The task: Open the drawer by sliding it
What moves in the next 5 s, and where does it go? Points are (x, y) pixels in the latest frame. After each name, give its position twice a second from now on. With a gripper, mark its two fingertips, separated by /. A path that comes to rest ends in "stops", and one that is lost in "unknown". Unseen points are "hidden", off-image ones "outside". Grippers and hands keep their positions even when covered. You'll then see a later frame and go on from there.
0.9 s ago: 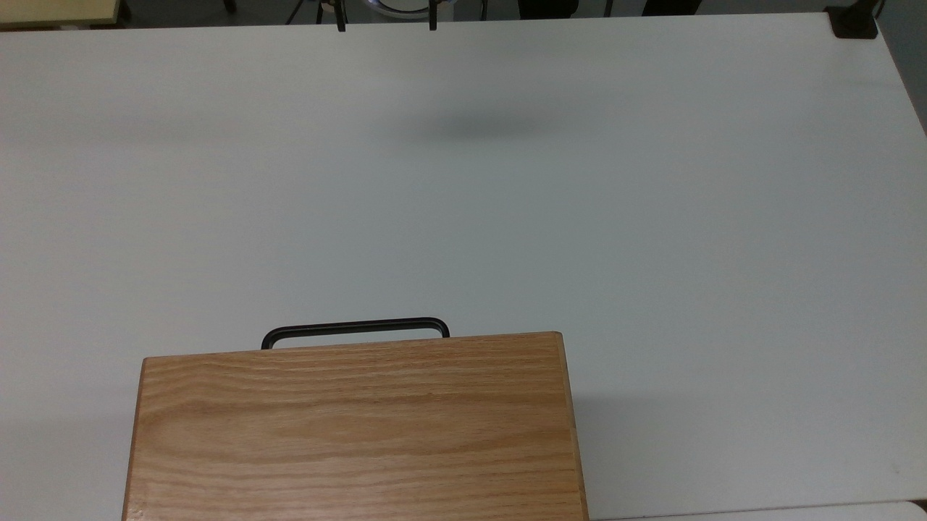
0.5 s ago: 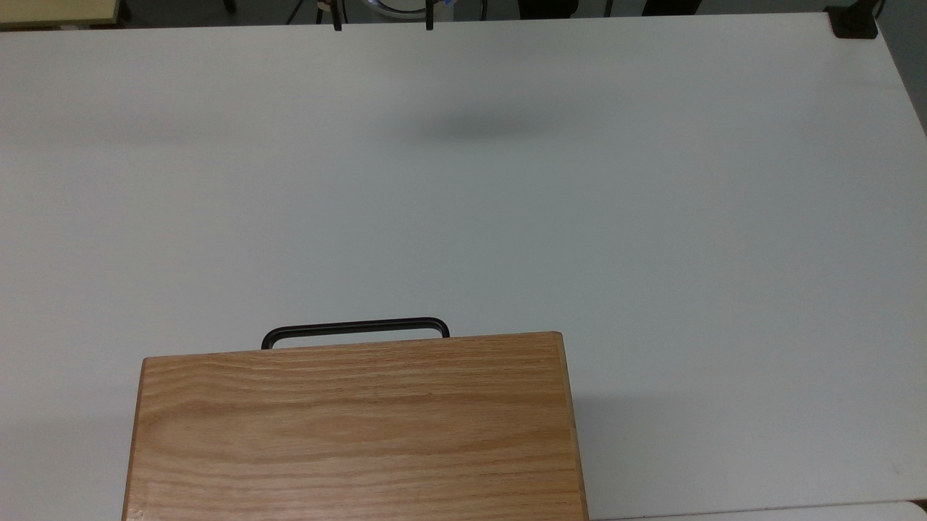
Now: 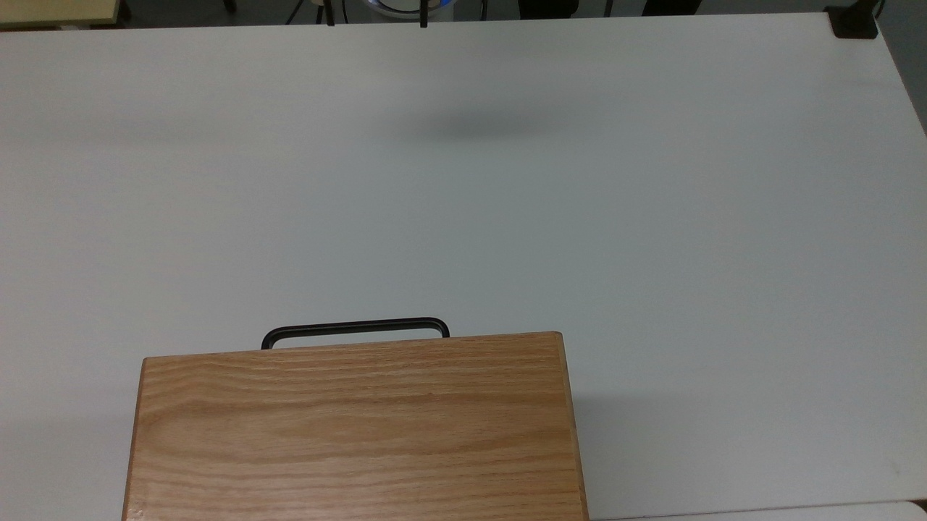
wooden drawer with black handle: (359, 439) (359, 439) (359, 439) (359, 439) (359, 439) (359, 439) (359, 443) (359, 443) (359, 443) (361, 435) (362, 364)
gripper: (335, 23)/(418, 25) (343, 23)/(418, 48) (363, 92)/(407, 139) (386, 175)/(391, 218) (396, 256)/(386, 288) (383, 313)/(372, 337) (379, 336)/(377, 342) (366, 334)/(362, 344) (357, 336)/(354, 342) (358, 332)/(355, 338) (361, 270)/(359, 275)

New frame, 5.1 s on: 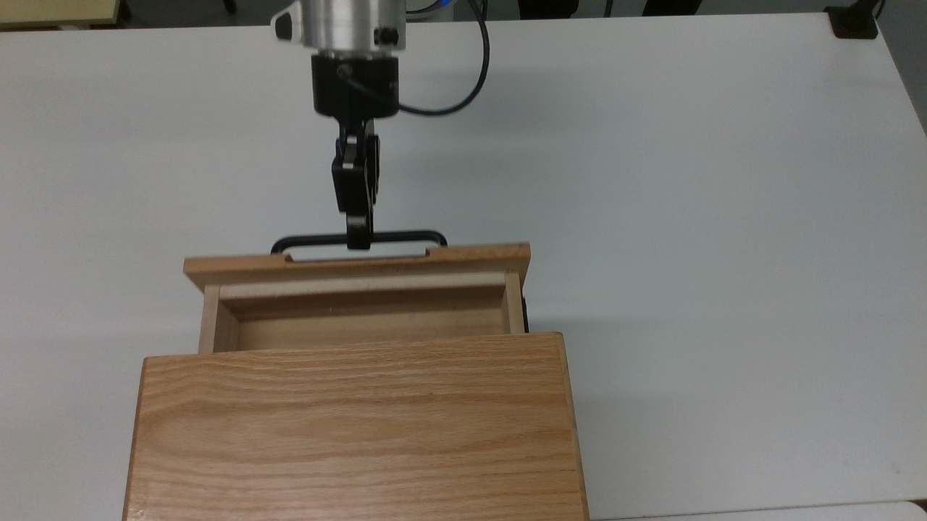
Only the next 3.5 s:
wooden drawer with black handle: (362, 340) (362, 291) stops
gripper: (362, 242)/(360, 247) (370, 167)/(369, 171) (364, 128)/(360, 136) (354, 49)/(357, 82) (373, 3)/(436, 37) outside (331, 16)/(409, 19) (330, 24)/(409, 27)

